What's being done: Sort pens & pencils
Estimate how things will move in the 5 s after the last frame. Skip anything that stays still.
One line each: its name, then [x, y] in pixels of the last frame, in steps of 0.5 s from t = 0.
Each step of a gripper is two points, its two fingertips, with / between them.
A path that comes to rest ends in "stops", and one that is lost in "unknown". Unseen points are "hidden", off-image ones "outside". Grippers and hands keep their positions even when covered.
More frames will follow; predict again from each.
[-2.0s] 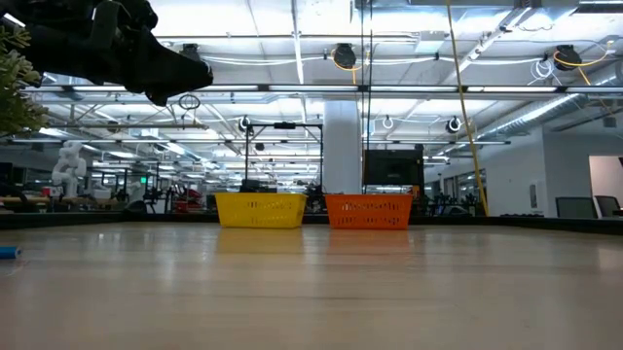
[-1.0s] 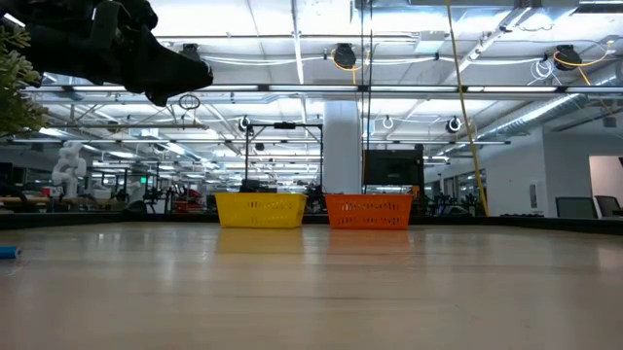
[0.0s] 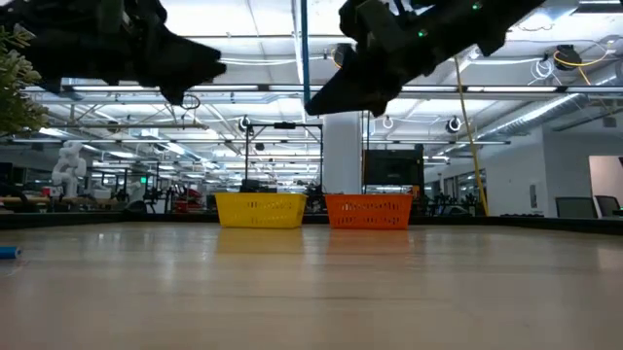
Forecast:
blue pencil: [305, 51] [321, 70] [329, 81] [336, 108] [360, 138] [371, 162] hidden hidden hidden hidden hidden
robot's left gripper: [227, 67]/[221, 54] [261, 73]/[257, 61] [272, 79]/[268, 67] [268, 74]/[264, 63] [263, 68]/[259, 59] [260, 70]/[255, 60] [259, 71]/[255, 61] [259, 76]/[254, 66] [228, 58]/[224, 47] [224, 55]/[218, 43] [237, 68]/[233, 52]
robot's right gripper: [319, 109]/[319, 109] [337, 145]/[337, 145] [338, 144]/[338, 144] [350, 174]/[350, 174] [391, 171]/[391, 171] [404, 194]/[404, 194] [403, 195]/[404, 195] [400, 178]/[406, 178] [376, 73]/[378, 81] [400, 58]/[398, 68] [400, 58]/[398, 68]

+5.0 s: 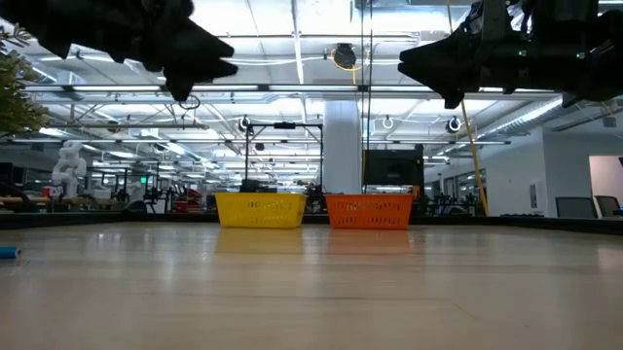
blue pencil: [10, 253] [10, 253] [10, 253] [10, 253] [11, 253] [23, 252] [43, 245] [40, 257] [39, 263] stops
robot's left gripper: [237, 68]/[233, 52] [180, 106]/[171, 82] [16, 178]/outside [24, 228]/outside [12, 254]/outside [26, 257]/[23, 258] [73, 234]/[73, 234] [192, 209]/[192, 209] outside outside outside
robot's right gripper: [400, 58]/[398, 68] [400, 60]/[398, 70] [399, 62]/[398, 72] [399, 68]/[398, 79] [399, 70]/[398, 81] [399, 71]/[398, 81] [399, 71]/[398, 82] [399, 71]/[398, 82] [400, 75]/[398, 85] stops

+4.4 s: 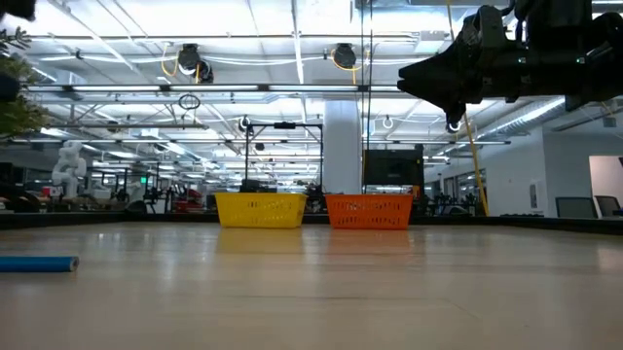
blue pencil: [39, 263] [40, 263] [41, 263] [70, 260] [149, 252] [218, 249] [218, 249] [219, 246] [221, 234] [236, 206] [260, 169]
robot's left gripper: outside outside outside outside [161, 231]/[160, 231] [192, 213]/[192, 213] [94, 208]/[66, 206] [116, 247]/[88, 254] [109, 249]/[108, 250] [121, 226]/[121, 226] [162, 184]/[162, 184]

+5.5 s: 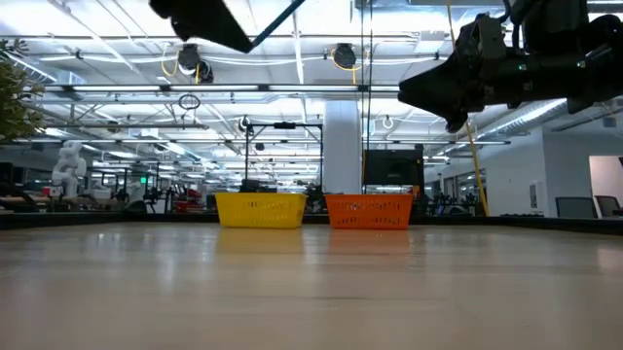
blue pencil: [276, 23] [279, 33] [284, 39] [289, 43] [291, 47] [293, 50] [305, 57] [379, 80] [410, 91] [389, 113] [366, 142]
robot's left gripper: [250, 51]/[250, 51] [276, 74]/[276, 74] [266, 80]/[266, 80] [273, 96]/[273, 96] [271, 99]/[271, 99] [268, 109]/[268, 109] [265, 107]/[264, 101] [219, 66]/[214, 52] [209, 48]/[204, 36] [211, 49]/[206, 37] [211, 52]/[206, 41]
robot's right gripper: [401, 88]/[400, 97] [402, 86]/[400, 96] [405, 78]/[402, 88] [353, 70]/[352, 87] [280, 49]/[288, 78] [283, 41]/[287, 59] [288, 61]/[288, 63] [365, 77]/[365, 78] [402, 86]/[402, 87] [380, 87]/[380, 88] [360, 153]/[361, 153]

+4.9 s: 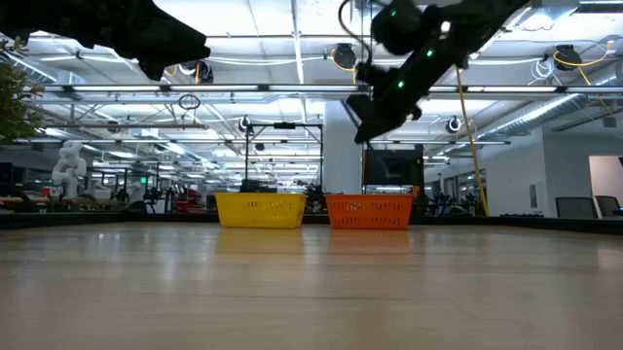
blue pencil: [364, 134] [374, 171] hidden hidden hidden hidden hidden hidden hidden hidden hidden
robot's left gripper: [211, 52]/[206, 40] [211, 52]/[206, 41] [211, 52]/[206, 41] [211, 61]/[209, 52] [208, 70]/[208, 70] [173, 96]/[173, 96] [153, 95]/[153, 95] [148, 92]/[147, 91] stops
robot's right gripper: [362, 139]/[362, 139] [373, 179]/[373, 179] [370, 182]/[377, 181] [385, 131]/[390, 135] [410, 109]/[410, 109] [410, 112]/[410, 112] [412, 115]/[412, 115] [431, 104]/[431, 104] [470, 96]/[470, 96] [487, 123]/[487, 123] [488, 128]/[488, 128]

